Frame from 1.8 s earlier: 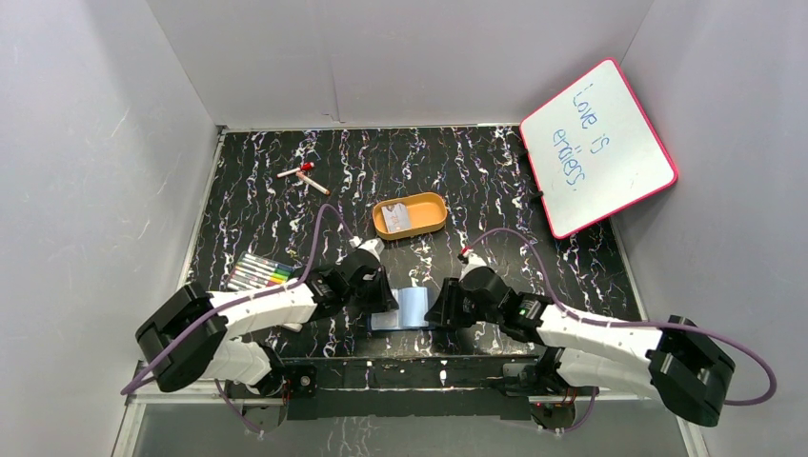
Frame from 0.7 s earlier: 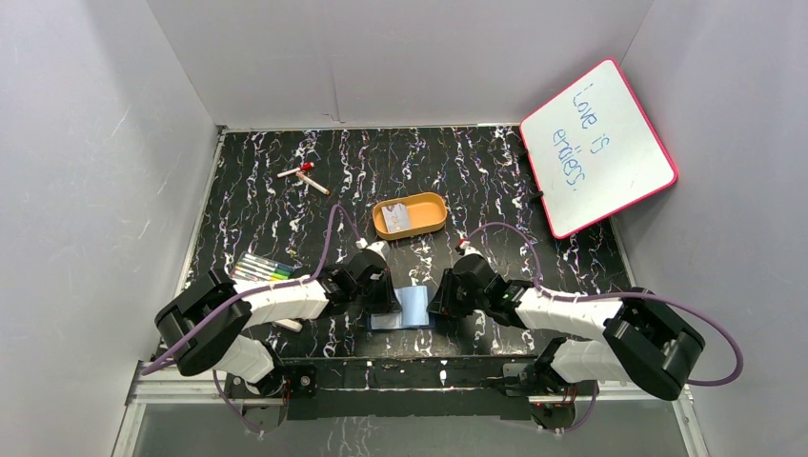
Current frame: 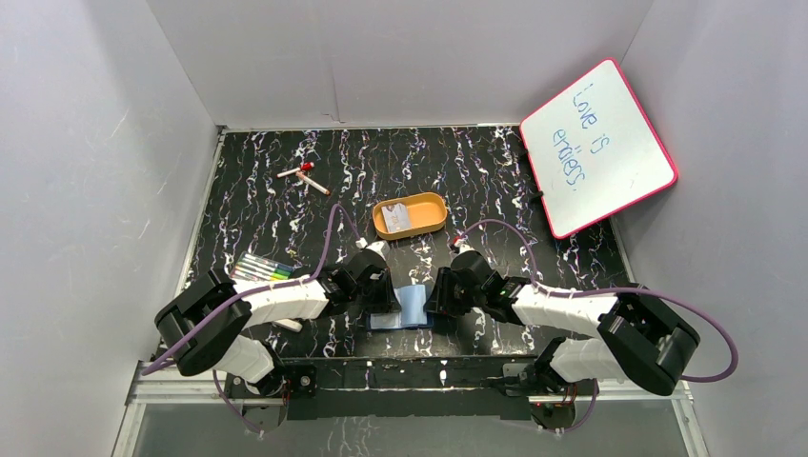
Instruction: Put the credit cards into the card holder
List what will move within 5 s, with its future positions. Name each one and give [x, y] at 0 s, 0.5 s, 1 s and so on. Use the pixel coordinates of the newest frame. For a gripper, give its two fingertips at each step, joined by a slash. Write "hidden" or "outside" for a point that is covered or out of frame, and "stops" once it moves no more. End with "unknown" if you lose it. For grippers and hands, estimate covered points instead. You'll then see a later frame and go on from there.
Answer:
robot's right gripper: [423, 307]/[432, 308] [421, 308]/[430, 308] [419, 306]/[429, 306] [419, 302]/[429, 303] [423, 306]/[430, 307] [425, 308]/[431, 308] [427, 310]/[432, 311] [422, 308]/[429, 309] [415, 308]/[422, 308] [409, 304]/[418, 304] [406, 304]/[419, 304]

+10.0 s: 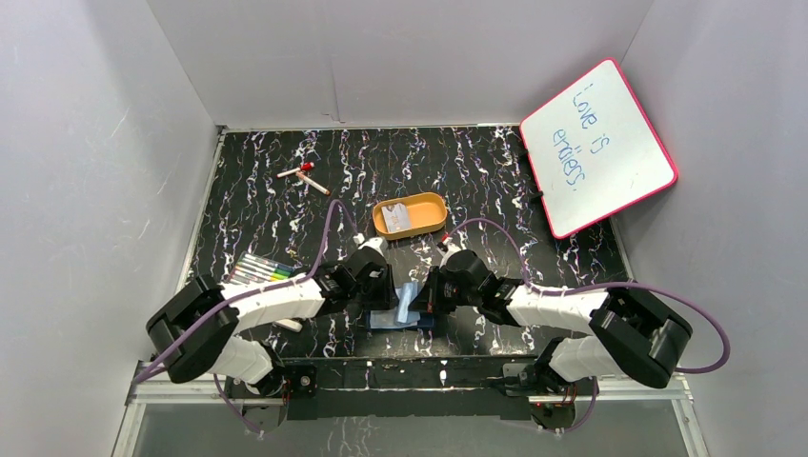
robot's right gripper: [410, 306]/[410, 306] [410, 306]/[410, 306] [410, 306]/[410, 306] [412, 305]/[412, 305] [416, 298]/[427, 298] [401, 307]/[410, 307] stops

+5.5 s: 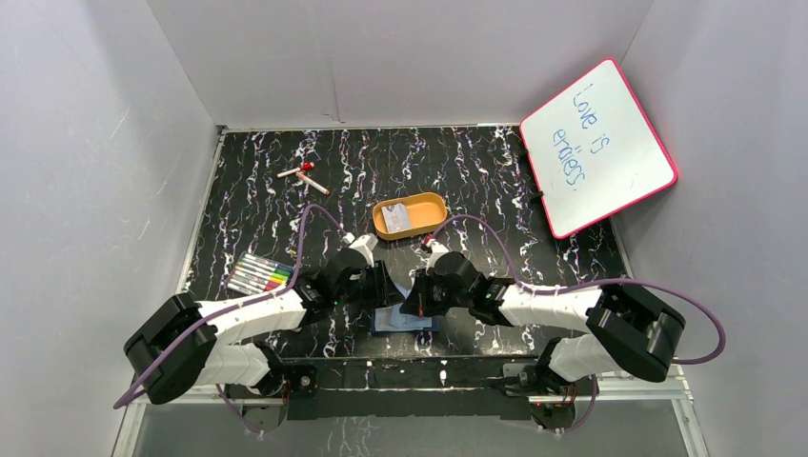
robot's right gripper: [401, 309]/[401, 309] [413, 304]/[413, 304] [414, 309]/[418, 308] [396, 312]/[405, 310] [394, 311]/[399, 310] [393, 311]/[399, 310] [393, 307]/[402, 306] [397, 310]/[403, 310] stops

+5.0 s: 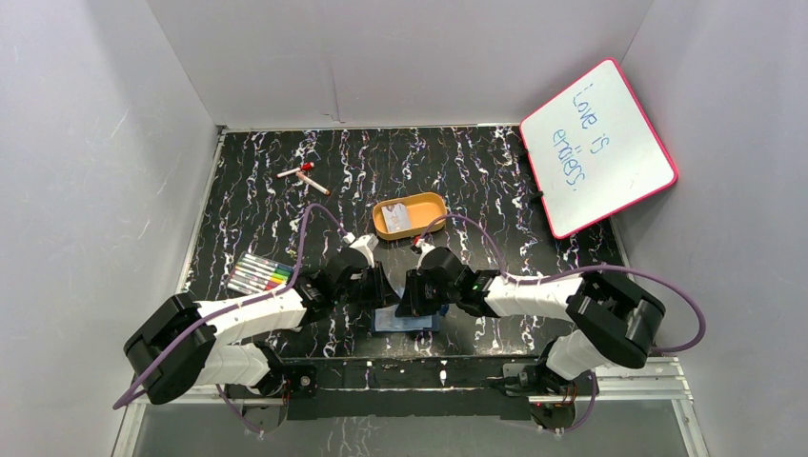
robot's left gripper: [396, 300]/[400, 300] [391, 299]/[402, 298] [395, 300]/[398, 299] [392, 300]/[394, 300] [386, 295]/[388, 295] [385, 294]/[387, 293] [388, 292]/[389, 292] [389, 292]/[391, 292] [390, 292]/[392, 291] [374, 296]/[386, 291] [369, 286]/[383, 282]
robot's right gripper: [396, 313]/[398, 312] [402, 310]/[402, 310] [416, 314]/[416, 314] [433, 323]/[444, 323] [400, 306]/[410, 305] [384, 308]/[396, 305] [386, 307]/[396, 305] [386, 306]/[396, 304] [390, 306]/[390, 306] [402, 309]/[402, 309] [415, 315]/[415, 315]

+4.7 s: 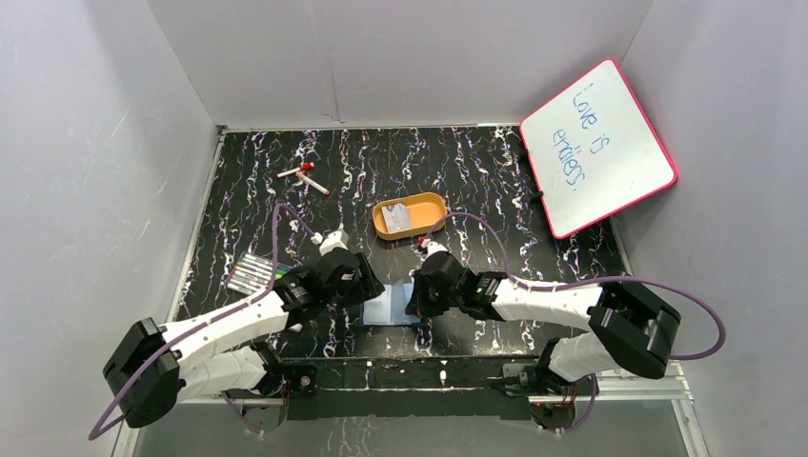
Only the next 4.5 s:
robot's left gripper: [363, 293]/[382, 287] [381, 290]/[388, 289] [381, 295]/[385, 294] [377, 305]/[380, 304] [368, 288]/[384, 285] [345, 285]/[365, 281] [340, 292]/[361, 286] stops
robot's right gripper: [407, 310]/[407, 310] [418, 316]/[422, 316] [408, 311]/[416, 310] [403, 316]/[409, 315] [402, 269]/[415, 267] [403, 206]/[426, 207] [393, 212]/[415, 210] [397, 217]/[414, 216] [405, 214]/[412, 214] [411, 211]/[412, 211]

